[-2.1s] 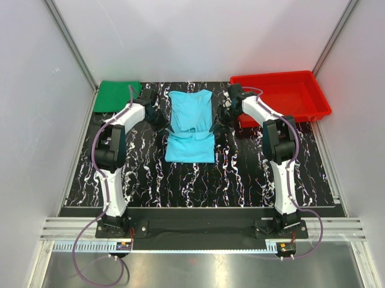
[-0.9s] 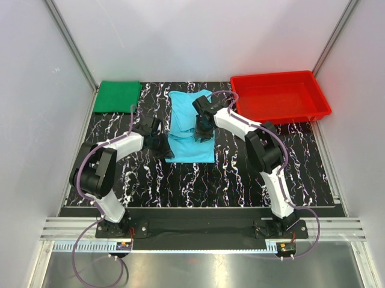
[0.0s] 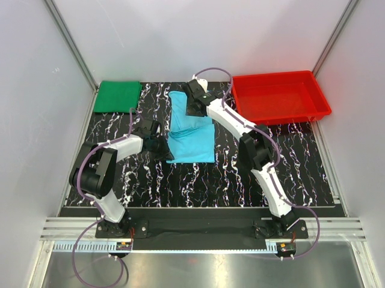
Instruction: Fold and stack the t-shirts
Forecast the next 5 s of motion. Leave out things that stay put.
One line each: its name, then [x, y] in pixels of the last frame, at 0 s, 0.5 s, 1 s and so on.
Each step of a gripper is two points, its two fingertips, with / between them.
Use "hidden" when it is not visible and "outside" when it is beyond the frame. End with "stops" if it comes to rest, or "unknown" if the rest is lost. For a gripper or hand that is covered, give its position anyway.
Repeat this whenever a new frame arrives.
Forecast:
robot's left gripper: [171, 159]/[174, 158] [171, 157]/[173, 157] [170, 161]/[172, 161] [171, 151]/[173, 150] [183, 140]/[183, 140] [187, 133]/[187, 133] [182, 119]/[183, 118] [177, 139]/[178, 139] [172, 152]/[172, 152] [169, 156]/[170, 156] [158, 156]/[166, 152]
robot's right gripper: [190, 114]/[197, 114] [188, 139]/[194, 139] [176, 130]/[182, 130] [184, 119]/[191, 119] [206, 126]/[206, 126] [198, 132]/[198, 132] [206, 141]/[206, 141] [197, 149]/[197, 149] [201, 162]/[201, 162] [213, 166]/[213, 166] [208, 156]/[215, 161]

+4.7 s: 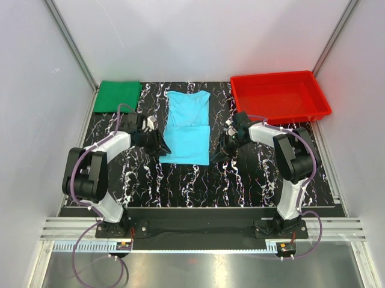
turquoise t-shirt: [186, 129] [186, 129] [186, 129] [186, 129] [186, 129] [186, 129] [188, 140] [191, 159] [190, 159] [189, 147] [188, 133]
robot's left gripper: [166, 154]/[171, 152] [155, 159]/[163, 155] [157, 164]/[164, 158] [159, 162]/[164, 158] [162, 160]/[162, 160] [162, 160]/[162, 160] [165, 171]/[165, 171] [167, 198]/[168, 198] [165, 195]/[166, 195] [165, 155]/[166, 154] [166, 129]/[167, 129]
robot's right gripper: [211, 160]/[214, 162] [208, 157]/[215, 162] [207, 160]/[212, 165] [207, 159]/[213, 164] [205, 160]/[211, 165] [206, 161]/[207, 163] [211, 168]/[211, 168] [219, 195]/[219, 195] [215, 187]/[215, 187] [212, 152]/[212, 152] [207, 125]/[207, 125]

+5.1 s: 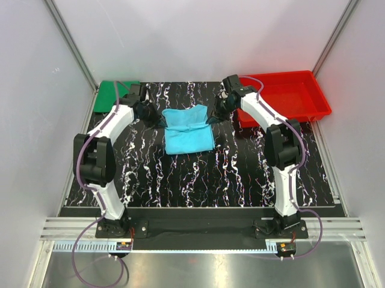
turquoise t-shirt: [188, 130] [187, 119] [187, 117] [187, 133] [188, 155] [191, 172] [190, 160] [189, 151] [189, 142] [190, 143] [191, 163]
robot's left gripper: [166, 126]/[166, 126] [167, 113]/[167, 113] [169, 111]/[169, 111] [167, 158]/[167, 158] [169, 203]/[170, 202] [166, 215]/[167, 215] [172, 167]/[172, 167] [166, 144]/[166, 144] [168, 126]/[168, 126] [164, 152]/[164, 152] [162, 198]/[163, 198]
robot's right gripper: [208, 123]/[208, 123] [204, 108]/[204, 108] [204, 112]/[204, 112] [212, 147]/[212, 147] [216, 196]/[216, 196] [217, 209]/[217, 209] [205, 171]/[205, 171] [207, 150]/[207, 150] [209, 136]/[209, 136] [214, 151]/[214, 151] [213, 196]/[213, 196]

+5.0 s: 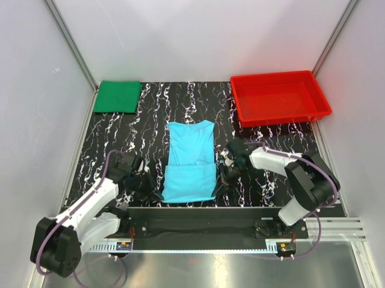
turquoise t-shirt: [191, 164] [193, 172] [194, 174] [192, 169] [189, 158] [188, 157] [187, 154] stops
robot's left gripper: [162, 198]/[163, 198] [158, 207]/[165, 203] [184, 159]/[184, 158] [176, 153]/[176, 153] [169, 138]/[171, 137] [165, 122]/[165, 121] [164, 117]/[166, 116] [156, 104]/[161, 102] [158, 173]/[165, 169] [159, 196]/[166, 189] [164, 192]/[169, 184]
robot's right gripper: [213, 196]/[213, 196] [218, 202]/[229, 206] [205, 160]/[205, 160] [203, 157]/[203, 157] [206, 131]/[207, 132] [199, 115]/[199, 115] [198, 114]/[198, 114] [200, 106]/[204, 110] [212, 148]/[223, 152] [216, 185]/[223, 189] [213, 183]/[220, 188]

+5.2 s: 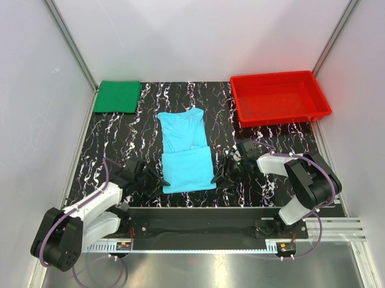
turquoise t-shirt: [186, 152] [186, 152] [186, 157] [186, 162] [187, 167] [185, 165] [181, 158] [179, 152] [178, 146] [177, 140] [177, 135]
robot's left gripper: [164, 192]/[168, 185] [164, 193]/[170, 186] [167, 191]/[171, 186] [168, 190]/[168, 190] [172, 212]/[172, 212] [171, 191]/[171, 191] [163, 173]/[163, 173] [158, 158]/[158, 158] [157, 147]/[157, 147] [156, 136]/[156, 136] [158, 131]/[158, 131]
robot's right gripper: [212, 182]/[218, 187] [212, 181]/[220, 186] [208, 180]/[214, 185] [211, 184]/[211, 184] [218, 201]/[218, 201] [211, 183]/[211, 183] [202, 164]/[202, 164] [199, 150]/[199, 150] [198, 140]/[198, 140] [196, 132]/[196, 132] [195, 126]/[195, 126]

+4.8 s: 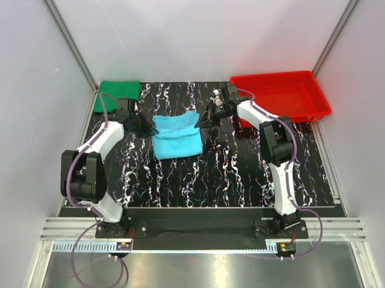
turquoise t-shirt: [176, 136] [177, 134] [177, 133] [177, 131] [178, 132] [179, 135] [180, 138] [182, 156] stops
robot's left gripper: [157, 132]/[157, 132] [158, 126]/[158, 126] [157, 126]/[157, 126] [155, 132]/[158, 129] [139, 121]/[147, 118] [163, 161]/[169, 158] [157, 166]/[162, 163] [156, 165]/[164, 161] [165, 156]/[174, 151] [168, 153]/[177, 149] [185, 148]/[193, 145]
robot's right gripper: [196, 128]/[196, 128] [195, 127]/[195, 127] [194, 124]/[194, 124] [198, 131]/[198, 131] [202, 128]/[208, 130] [186, 114]/[191, 115] [191, 130]/[196, 132] [182, 164]/[189, 168] [195, 152]/[208, 155] [203, 147]/[215, 151] [206, 147]/[217, 152]

